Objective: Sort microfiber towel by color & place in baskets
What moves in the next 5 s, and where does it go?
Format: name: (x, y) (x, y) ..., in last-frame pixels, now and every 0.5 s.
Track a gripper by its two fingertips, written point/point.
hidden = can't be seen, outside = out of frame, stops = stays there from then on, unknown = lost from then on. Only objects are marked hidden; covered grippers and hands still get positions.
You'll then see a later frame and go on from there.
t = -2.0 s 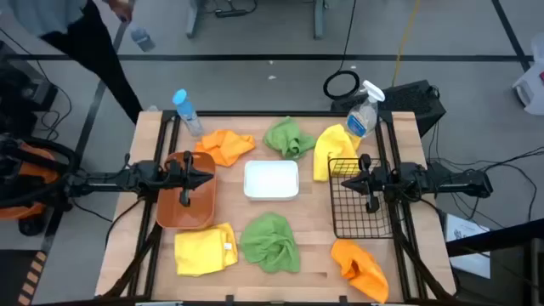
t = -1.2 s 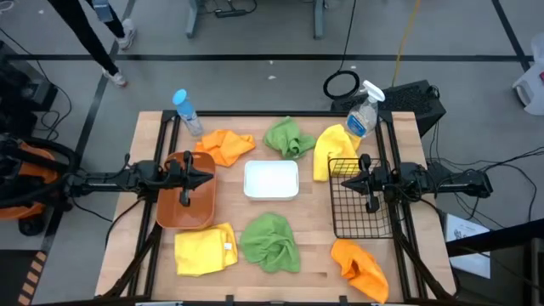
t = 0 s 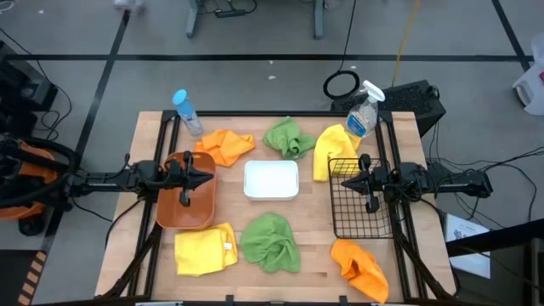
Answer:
robot's left gripper: (213, 176)/(213, 178) (213, 176)/(213, 178) (213, 176)/(213, 178) (213, 176)/(213, 178) (213, 176)/(213, 177) (211, 173)/(211, 174) (198, 165)/(198, 167) (185, 149)/(185, 150) (189, 137)/(189, 139) (193, 139)/(193, 140) (202, 142)/(202, 143)
robot's right gripper: (341, 184)/(341, 184) (341, 184)/(341, 184) (341, 184)/(341, 184) (341, 184)/(341, 184) (341, 184)/(341, 184) (341, 183)/(341, 183) (341, 183)/(341, 183) (341, 183)/(341, 183) (342, 182)/(342, 182) (360, 158)/(360, 158) (362, 138)/(362, 138)

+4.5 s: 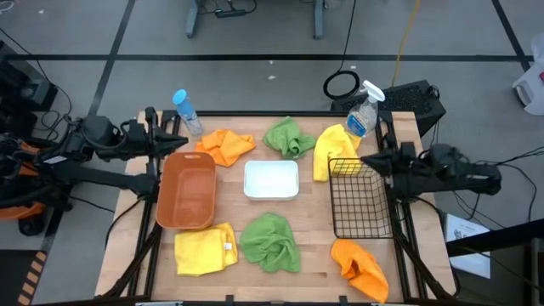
robot's left gripper: (193, 139)/(193, 140) (202, 142)/(202, 143) (218, 148)/(218, 150) (246, 137)/(247, 143) (266, 123)/(269, 134) (280, 131)/(284, 141) (284, 135)/(288, 145) (284, 143)/(286, 154) (267, 138)/(270, 149) (257, 146)/(261, 156) (259, 151)/(262, 161)
robot's right gripper: (360, 158)/(360, 158) (362, 138)/(362, 138) (334, 156)/(334, 156) (319, 168)/(319, 168) (314, 173)/(314, 173) (313, 173)/(313, 173) (313, 173)/(313, 173) (314, 161)/(314, 161) (295, 155)/(295, 152) (288, 152)/(291, 140) (287, 146)/(289, 141)

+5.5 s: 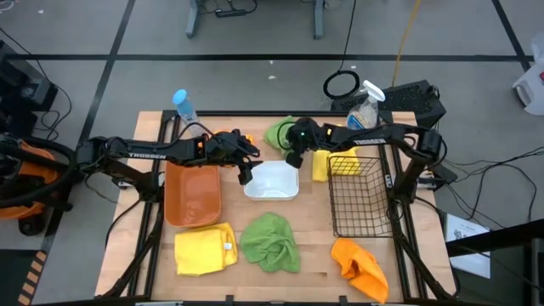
green microfiber towel: (287, 138) (295, 146) (295, 149) (299, 161) (297, 166) (295, 172) (294, 179) (293, 199) (294, 221) (301, 219) (309, 217)
robot's left gripper: (259, 152)/(262, 162) (261, 148)/(264, 158) (273, 142)/(277, 154) (281, 155)/(285, 176) (292, 171)/(293, 178) (288, 173)/(288, 174) (288, 174)/(288, 175) (287, 193)/(287, 194) (282, 219)/(282, 219) (282, 216)/(282, 216) (280, 210)/(280, 215)
robot's right gripper: (287, 142)/(287, 142) (293, 130)/(293, 130) (303, 133)/(303, 133) (303, 143)/(303, 143) (304, 159)/(304, 158) (307, 184)/(307, 182) (299, 215)/(299, 200) (323, 227)/(322, 207) (309, 227)/(304, 205) (292, 234)/(287, 213) (293, 223)/(293, 222)

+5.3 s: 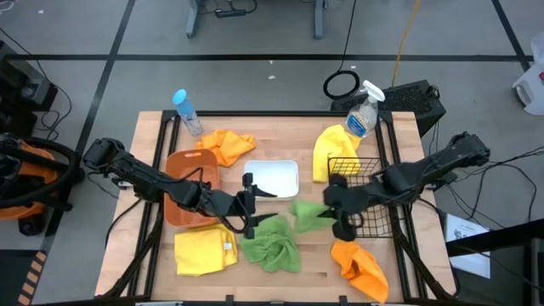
green microfiber towel: (313, 216) (356, 198) (350, 215) (357, 218) (357, 216) (358, 214) (358, 212) stops
robot's left gripper: (277, 197)/(278, 214) (272, 208)/(272, 227) (273, 212)/(273, 231) (273, 213)/(272, 232) (273, 213)/(272, 232) (273, 217)/(271, 236) (273, 218)/(272, 236) (273, 218)/(271, 237) (273, 219)/(271, 238) (268, 227)/(266, 245) (265, 225)/(266, 242)
robot's right gripper: (319, 216)/(319, 215) (367, 200)/(367, 200) (359, 214)/(359, 214) (356, 220)/(356, 220) (356, 218)/(356, 217) (353, 211)/(356, 199) (355, 200)/(359, 184) (353, 195)/(353, 194) (350, 197)/(351, 195) (335, 199)/(336, 194) (315, 232)/(316, 227)

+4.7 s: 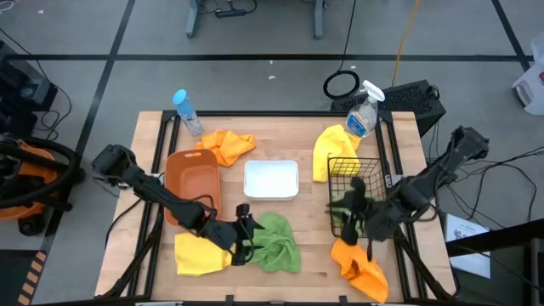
green microfiber towel: (270, 243) (272, 243) (275, 245) (280, 249) (285, 238) (288, 234) (291, 237) (293, 239) (293, 242) (294, 247) (294, 252)
robot's left gripper: (264, 230)/(263, 248) (266, 225)/(268, 243) (268, 231)/(270, 247) (274, 241)/(274, 242) (282, 238)/(282, 239) (282, 231)/(282, 232) (288, 237)/(288, 238) (290, 241)/(290, 242) (290, 242)/(290, 243) (294, 245)/(294, 247) (293, 249)/(292, 250)
robot's right gripper: (326, 212)/(327, 207) (311, 241)/(312, 235) (305, 251)/(305, 246) (305, 251)/(305, 246) (304, 254)/(304, 249) (304, 257)/(304, 250) (304, 250)/(304, 242) (310, 264)/(309, 256) (323, 272)/(318, 258) (309, 265)/(303, 237) (303, 263)/(296, 235)

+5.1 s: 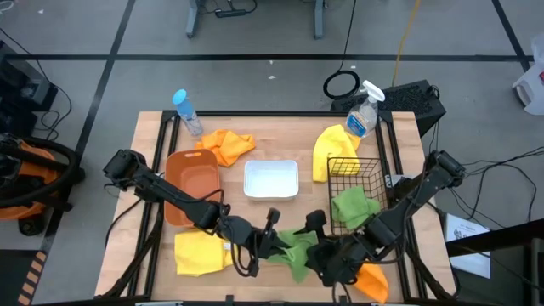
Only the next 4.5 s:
green microfiber towel: (294, 252) (290, 252) (287, 254) (316, 231) (343, 196) (347, 200) (351, 203) stops
robot's left gripper: (292, 251)/(292, 252) (291, 254)/(291, 255) (291, 249)/(289, 256) (283, 229)/(282, 248) (281, 220)/(283, 239) (282, 223)/(283, 242) (283, 228)/(282, 248) (284, 232)/(282, 251) (284, 237)/(281, 257) (284, 237)/(282, 257)
robot's right gripper: (302, 262)/(295, 234) (299, 265)/(292, 244) (296, 255)/(296, 254) (331, 234)/(331, 233) (358, 201)/(358, 201) (358, 215)/(358, 214) (349, 207)/(350, 204) (355, 198)/(360, 185) (348, 201)/(353, 188) (349, 193)/(350, 192)

